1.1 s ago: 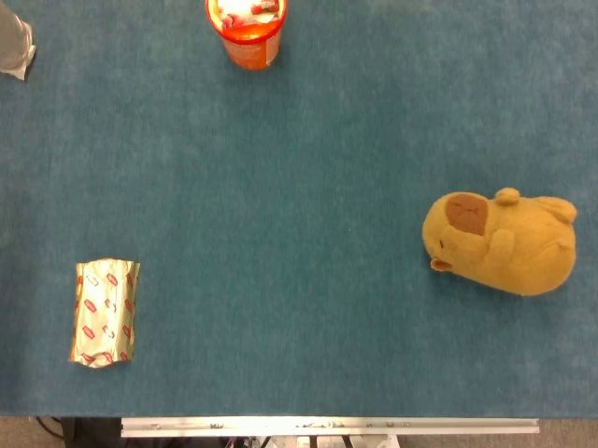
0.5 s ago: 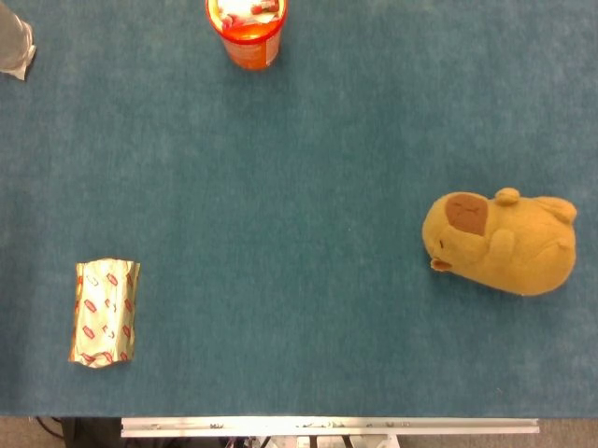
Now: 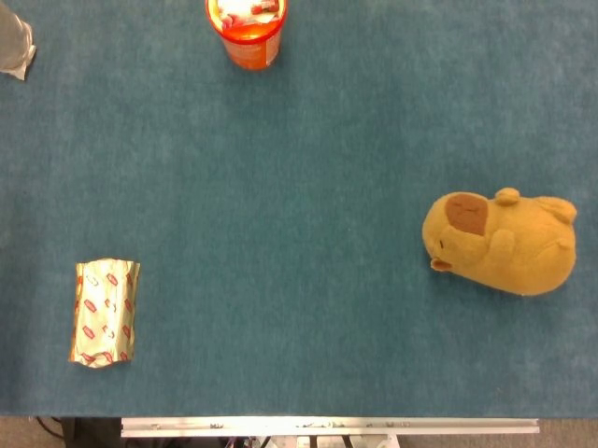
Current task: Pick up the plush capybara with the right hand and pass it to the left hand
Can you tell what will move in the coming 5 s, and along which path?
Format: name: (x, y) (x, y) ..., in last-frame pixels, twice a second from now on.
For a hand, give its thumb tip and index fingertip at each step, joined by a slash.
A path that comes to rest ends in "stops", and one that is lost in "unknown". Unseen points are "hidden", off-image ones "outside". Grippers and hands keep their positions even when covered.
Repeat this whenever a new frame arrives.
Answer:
brown plush capybara: (500, 243) (500, 243) (500, 243) (500, 243) (493, 243) (490, 229) (471, 210) (440, 202) (405, 200) (376, 202) (361, 203)
left robot hand: outside outside outside (3, 239)/(0, 173) outside (3, 237)/(0, 172) (84, 242)/(64, 167) (174, 245)/(155, 147) (235, 250)/(220, 139) (277, 253)/(269, 139) (302, 255)/(296, 140)
right robot hand: outside (584, 283)/(577, 186) (567, 285)/(556, 191) (546, 288)/(530, 198) (529, 276)/(517, 206) (531, 267)/(520, 197) (517, 248)/(503, 178) (492, 236)/(471, 169) (462, 233)/(434, 168) (436, 232)/(402, 170) (421, 231)/(386, 171)

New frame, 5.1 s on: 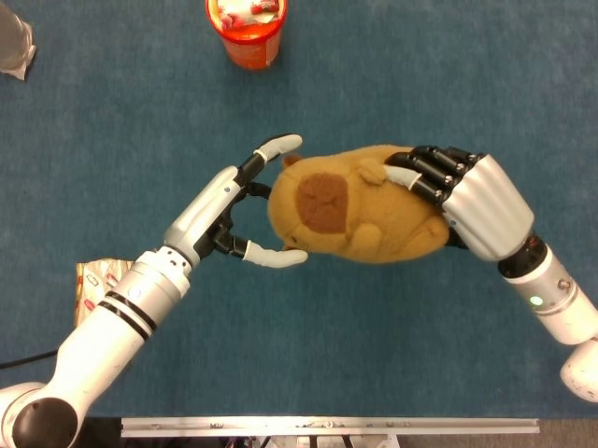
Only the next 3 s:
brown plush capybara: (359, 203) (358, 203) (355, 204) (344, 205) (330, 203) (320, 201) (310, 201)
left robot hand: (306, 255)/(300, 140) (322, 262)/(319, 147) (331, 264)/(327, 151) (322, 244)/(317, 151) (306, 214)/(299, 151) (293, 203)/(286, 144) (281, 194)/(271, 138)
right robot hand: (419, 231)/(384, 171) (413, 229)/(378, 168) (406, 229)/(371, 168) (397, 231)/(365, 172) (388, 232)/(361, 175) (388, 231)/(360, 163) (389, 229)/(361, 149)

